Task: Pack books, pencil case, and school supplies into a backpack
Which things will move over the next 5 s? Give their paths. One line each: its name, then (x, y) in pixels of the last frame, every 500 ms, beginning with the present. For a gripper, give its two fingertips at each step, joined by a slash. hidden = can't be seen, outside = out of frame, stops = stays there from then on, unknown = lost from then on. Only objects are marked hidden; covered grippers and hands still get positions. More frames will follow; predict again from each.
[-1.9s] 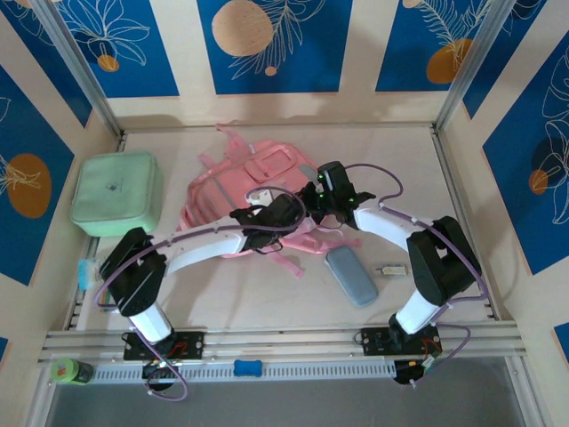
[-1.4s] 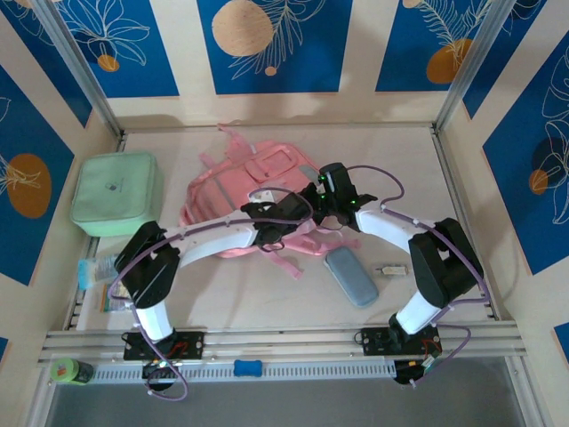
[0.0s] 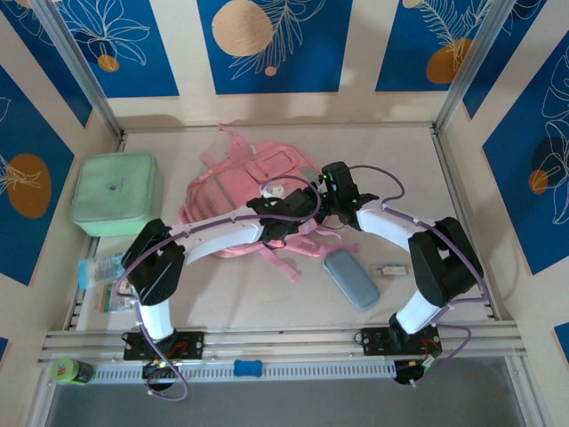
pink backpack: (256, 197) (259, 194) (263, 191) (266, 190) (268, 189) (265, 192) (260, 196) (260, 196) (262, 193) (265, 192) (267, 192)
left gripper: (309, 204)/(311, 207) (293, 212)/(295, 216) (276, 221)/(278, 224) (275, 220)/(277, 224) (275, 220)/(277, 224) (265, 222)/(267, 226) (266, 222)/(268, 225) (266, 222)/(268, 225) (257, 228)/(259, 231) (254, 226)/(256, 229) (248, 220)/(250, 224)
right gripper: (301, 195)/(303, 198) (301, 189)/(303, 193) (301, 184)/(302, 187) (289, 194)/(296, 211) (286, 203)/(289, 211) (300, 183)/(300, 187) (298, 191)/(306, 207) (276, 219)/(278, 223) (294, 204)/(296, 207) (280, 200)/(287, 209) (277, 198)/(283, 206)

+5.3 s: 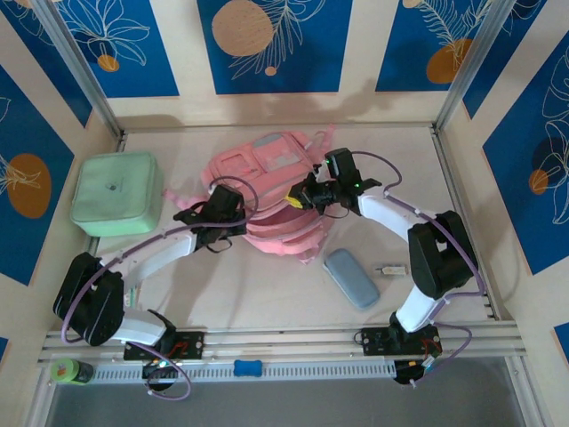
blue pencil case: (351, 278) (351, 278) (351, 278) (351, 279) (342, 282) (335, 284) (332, 283) (328, 278) (331, 273) (341, 259) (345, 246)
left gripper: (241, 214)/(243, 218) (224, 197)/(226, 201) (243, 223)/(243, 231) (277, 251)/(277, 260) (300, 259)/(300, 267) (313, 260)/(313, 267) (318, 261)/(318, 268) (318, 260)/(318, 268) (317, 260)/(317, 267) (306, 243)/(308, 257) (303, 226)/(306, 237)
right gripper: (285, 197)/(286, 199) (285, 196)/(286, 198) (311, 219)/(327, 229) (330, 253)/(361, 272) (334, 265)/(365, 287) (329, 267)/(358, 290) (325, 273)/(349, 293) (326, 273)/(340, 284) (332, 270)/(339, 276) (344, 257)/(348, 262) (349, 244)/(352, 249)

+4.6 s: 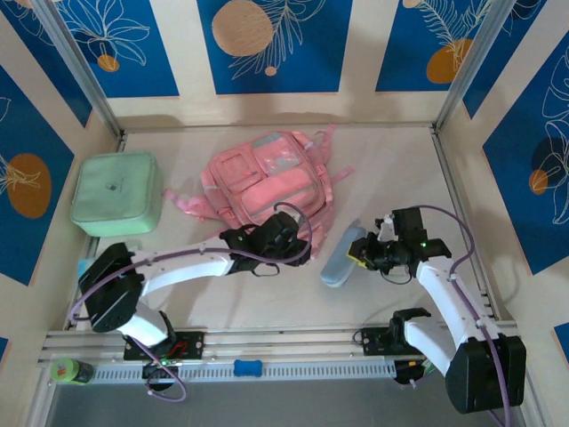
pink backpack: (270, 192) (270, 192) (271, 192) (272, 194) (274, 197) (276, 199) (278, 200) stops
blue pencil case: (343, 255) (346, 243) (348, 234) (336, 224) (320, 214) (306, 206) (292, 197) hidden hidden hidden hidden
left gripper: (303, 239)/(306, 254) (303, 223)/(306, 232) (302, 209)/(305, 214) (298, 187)/(300, 190) (296, 173)/(299, 176) (298, 170)/(300, 173) (299, 167)/(302, 170) (287, 171)/(291, 176) (267, 181)/(271, 189) (246, 191)/(252, 201) (237, 198)/(244, 210)
right gripper: (347, 254)/(350, 259) (350, 242)/(353, 246) (352, 232)/(355, 237) (340, 222)/(344, 227) (326, 210)/(329, 215) (314, 200)/(318, 204) (303, 189)/(306, 194) (299, 198)/(303, 203) (300, 221)/(306, 226) (300, 243)/(309, 249) (300, 252)/(310, 258)

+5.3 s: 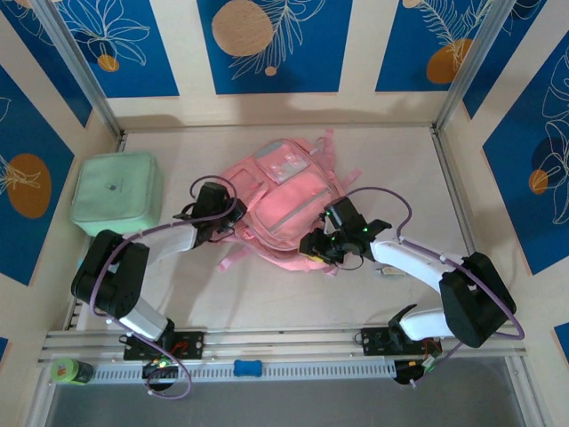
pink backpack: (280, 202) (280, 202) (285, 198) (288, 195) (291, 193) stops
left gripper: (236, 201)/(244, 214) (239, 205)/(244, 214) (245, 210)/(247, 213) (252, 212)/(253, 216) (258, 214)/(259, 218) stops
right gripper: (300, 253)/(309, 258) (300, 253)/(309, 258) (309, 238)/(318, 246) (296, 237)/(302, 245) (283, 235)/(286, 245) (270, 227)/(272, 238) (271, 224)/(273, 232) (279, 225)/(279, 230) (293, 229)/(293, 233) (309, 230)/(309, 238) (303, 231)/(305, 239)

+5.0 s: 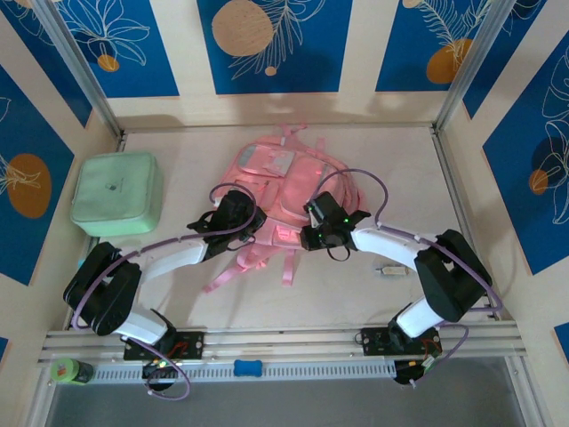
pink backpack: (293, 193) (291, 191) (290, 190) (290, 188) (292, 183) (293, 182) (292, 182) (292, 183) (291, 183) stops
left gripper: (260, 215)/(262, 219) (259, 213)/(260, 217) (258, 213)/(260, 216) (257, 207)/(259, 210) (253, 191)/(254, 194) (252, 187)/(253, 191) (252, 188)/(253, 191) (253, 188)/(254, 192) (253, 189)/(255, 193) (258, 193)/(262, 199) (268, 200)/(275, 210)
right gripper: (303, 231)/(305, 239) (299, 229)/(300, 236) (299, 230)/(300, 235) (312, 228)/(313, 232) (299, 222)/(302, 231) (283, 216)/(285, 227) (277, 213)/(278, 221) (281, 217)/(282, 223) (292, 225)/(293, 229) (300, 229)/(301, 233) (304, 230)/(305, 235)

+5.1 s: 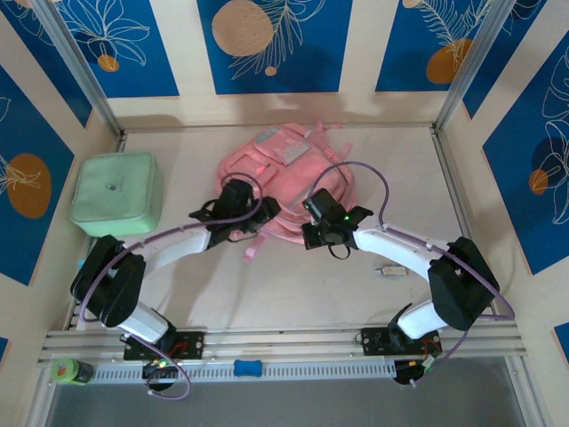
pink backpack: (286, 183) (286, 183) (285, 183) (285, 183) (285, 183) (285, 183) (285, 183) (283, 186) (290, 193) (298, 196) (298, 196)
left gripper: (270, 201)/(277, 212) (278, 207)/(283, 217) (284, 213)/(288, 221) (283, 213)/(285, 217) (282, 211)/(284, 215) (282, 211)/(284, 214) (282, 210)/(284, 213) (273, 206)/(275, 209) (251, 200)/(252, 212) (255, 205)/(254, 226) (263, 211)/(265, 230)
right gripper: (305, 230)/(306, 235) (305, 230)/(306, 235) (306, 229)/(307, 235) (306, 222)/(307, 232) (300, 217)/(302, 227) (299, 215)/(301, 224) (301, 215)/(302, 221) (314, 214)/(315, 219) (284, 225)/(285, 230) (272, 227)/(273, 231) (273, 227)/(274, 231)

